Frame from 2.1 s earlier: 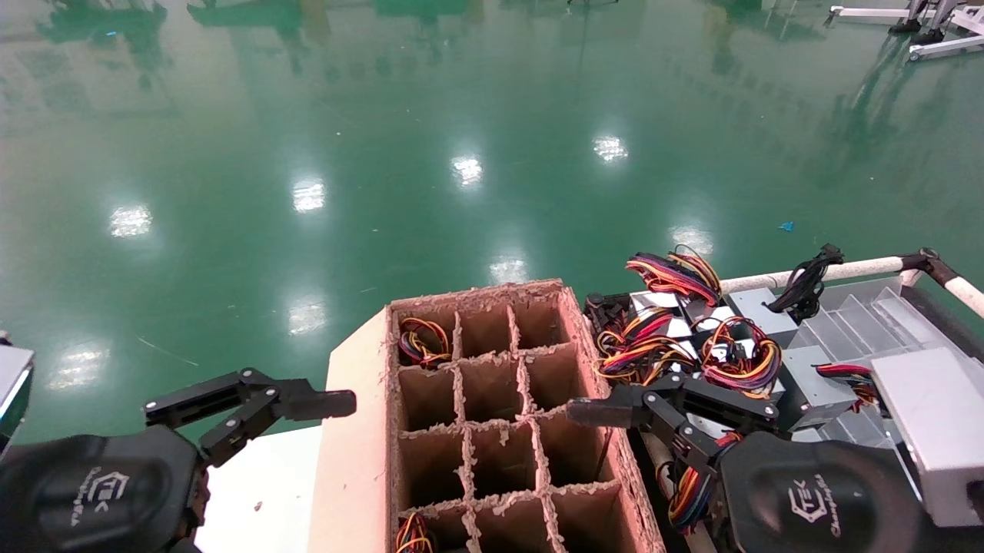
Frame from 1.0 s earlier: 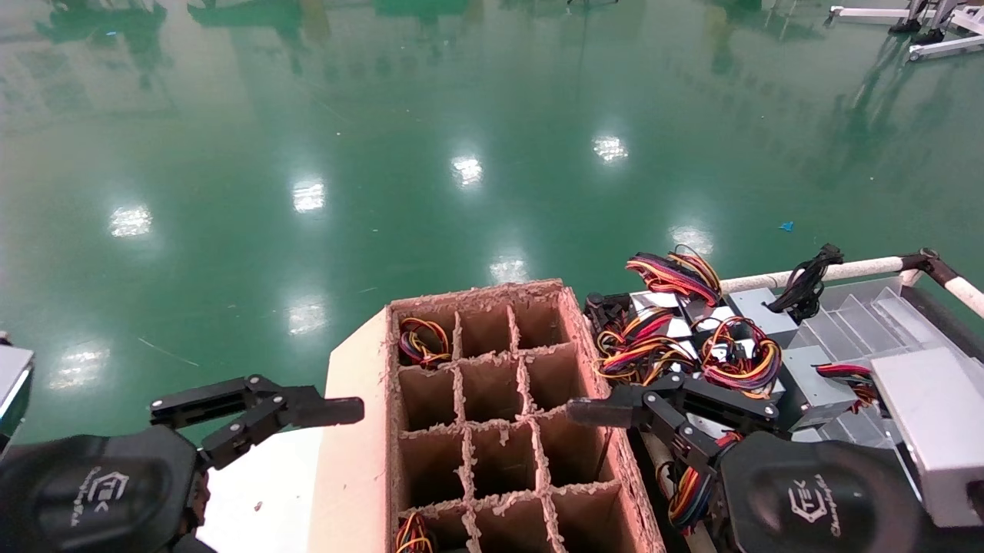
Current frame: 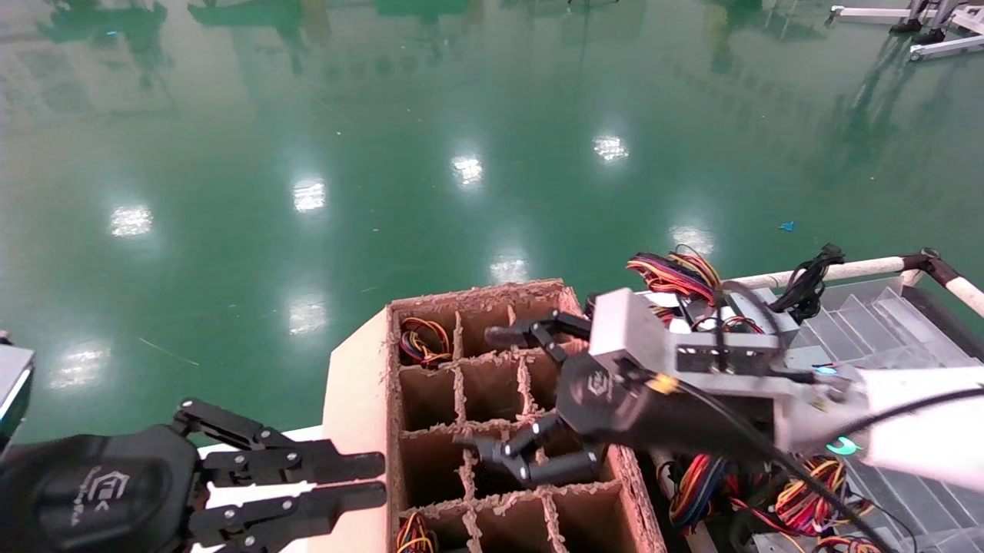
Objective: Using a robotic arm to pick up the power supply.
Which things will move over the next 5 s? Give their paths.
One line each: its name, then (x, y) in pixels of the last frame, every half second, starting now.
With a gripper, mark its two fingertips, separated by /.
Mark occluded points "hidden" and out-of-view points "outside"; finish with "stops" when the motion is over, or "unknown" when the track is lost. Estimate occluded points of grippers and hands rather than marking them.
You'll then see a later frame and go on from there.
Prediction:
grey power supply with coloured cables: (427, 355) (427, 355) (427, 355) (427, 355) (427, 355) (427, 355) (427, 353) (427, 341) (466, 284) (544, 232) (706, 241)
robot's left gripper: (381, 497)/(381, 457) (383, 481)/(383, 471) (383, 481)/(383, 472) (382, 490)/(382, 464) (375, 525)/(375, 435) outside/(360, 410) outside/(353, 402) stops
robot's right gripper: (473, 447)/(493, 364) (428, 406)/(448, 338) (416, 376)/(438, 317) (410, 377)/(431, 328) (415, 373)/(429, 346) (423, 359)/(427, 351) (417, 334)/(419, 331) (419, 290)/(421, 288) (440, 206)/(443, 205) (558, 98)/(560, 97) (775, 92)/(776, 91)

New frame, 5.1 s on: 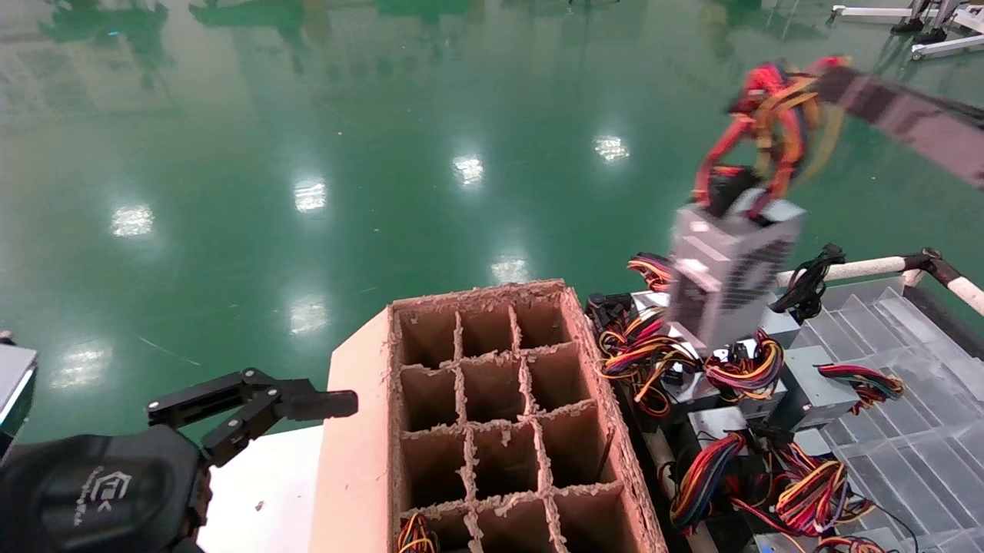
grey power supply with coloured cables: (738, 243) (877, 280) (917, 348) (917, 388) (906, 405) (888, 414) (858, 412) (892, 433) (903, 433) (918, 465) (870, 452)
robot's right gripper: (819, 94)/(820, 93) outside outside outside outside (961, 334)/(963, 332) (913, 366)/(916, 364) (971, 408)/(973, 405) outside outside (932, 423)/(932, 419)

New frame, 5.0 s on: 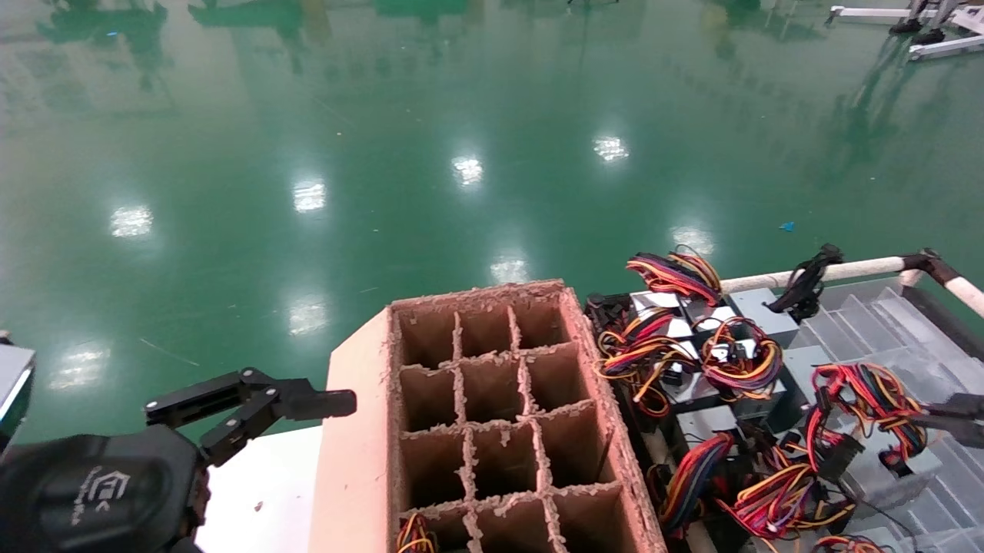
grey power supply with coloured cables: (870, 452) (870, 432) (870, 412) (877, 408) (876, 420) (881, 436) (890, 449) (880, 454) (871, 443) (875, 440) (894, 453)
robot's right gripper: (932, 423)/(932, 419) (936, 380)/(936, 376) (950, 366)/(950, 362) (970, 373)/(969, 368) (973, 372)/(972, 367) outside outside outside (949, 397)/(951, 393) (948, 380)/(951, 377) outside

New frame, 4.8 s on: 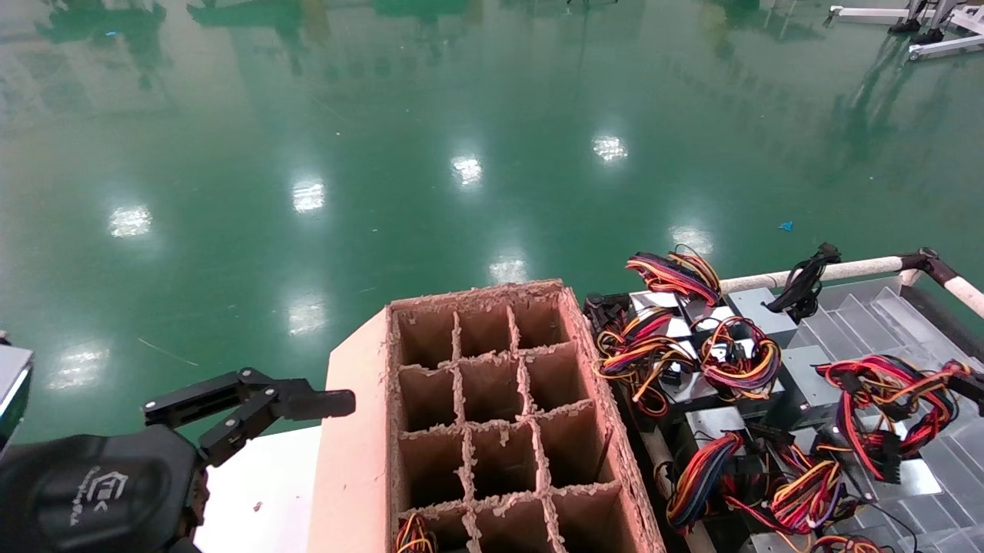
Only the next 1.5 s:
grey power supply with coloured cables: (883, 444) (912, 467) (913, 488) (866, 442)
robot's right gripper: (960, 393)/(963, 390) outside outside (932, 402)/(935, 399)

